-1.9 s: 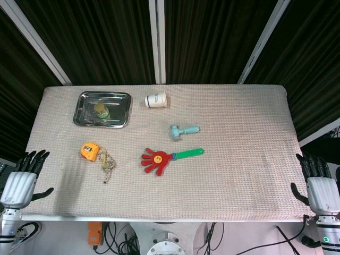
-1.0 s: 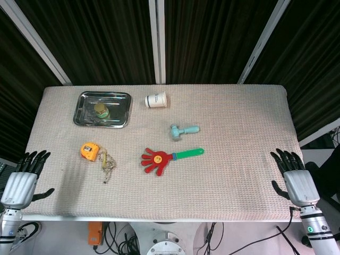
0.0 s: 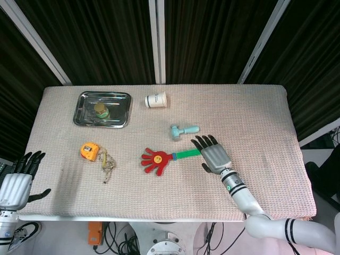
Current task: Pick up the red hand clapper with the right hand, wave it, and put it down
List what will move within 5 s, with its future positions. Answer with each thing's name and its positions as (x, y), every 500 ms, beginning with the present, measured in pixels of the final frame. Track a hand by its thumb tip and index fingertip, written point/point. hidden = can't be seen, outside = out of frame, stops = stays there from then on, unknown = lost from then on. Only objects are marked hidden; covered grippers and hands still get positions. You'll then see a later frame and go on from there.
red hand clapper with green handle: (170, 159) (170, 159) (170, 159) (170, 159) (170, 158) (169, 159) (168, 158) (169, 160) (172, 160) (178, 156) (177, 153)
left robot hand: (50, 190)/(45, 154) (48, 190)/(43, 154) (46, 191)/(41, 154) (43, 190)/(37, 154) (40, 191)/(32, 154) (38, 192)/(30, 155) (38, 192)/(29, 156) (39, 192)/(31, 156) (40, 192)/(32, 156) (41, 193)/(33, 156) (43, 192)/(36, 155)
right robot hand: (202, 164)/(191, 140) (188, 163)/(180, 144) (177, 163)/(170, 147) (173, 162)/(167, 148) (171, 161)/(166, 150) (169, 161)/(165, 152) (169, 161)/(164, 152) (170, 162)/(166, 154) (172, 162)/(169, 155) (178, 159)/(176, 152) (179, 158)/(178, 149)

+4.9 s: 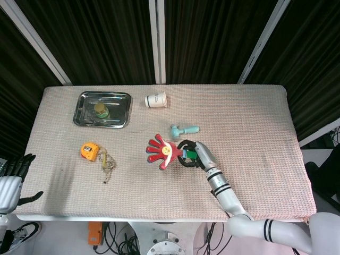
red hand clapper with green handle: (176, 153) (178, 154) (183, 157) (188, 152) (192, 135) (205, 121) (205, 141) (209, 139) (225, 114) (215, 125) (207, 142)
right robot hand: (179, 158)/(178, 149) (181, 158)/(179, 149) (185, 160)/(182, 151) (190, 155)/(188, 146) (195, 144)/(195, 132) (205, 138)/(208, 121) (206, 146)/(203, 135) (208, 142)/(205, 132) (224, 130)/(226, 114) (218, 135)/(218, 121) (208, 146)/(206, 136)

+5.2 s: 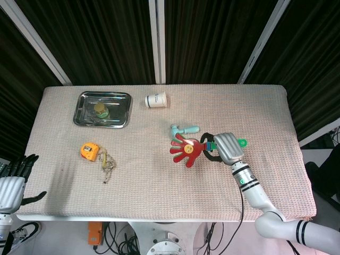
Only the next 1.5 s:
red hand clapper with green handle: (205, 148) (181, 159) (174, 161) (175, 162)
right robot hand: (204, 151)/(201, 142) (183, 164)/(182, 155) (175, 165)/(174, 157) (187, 161)/(191, 135)

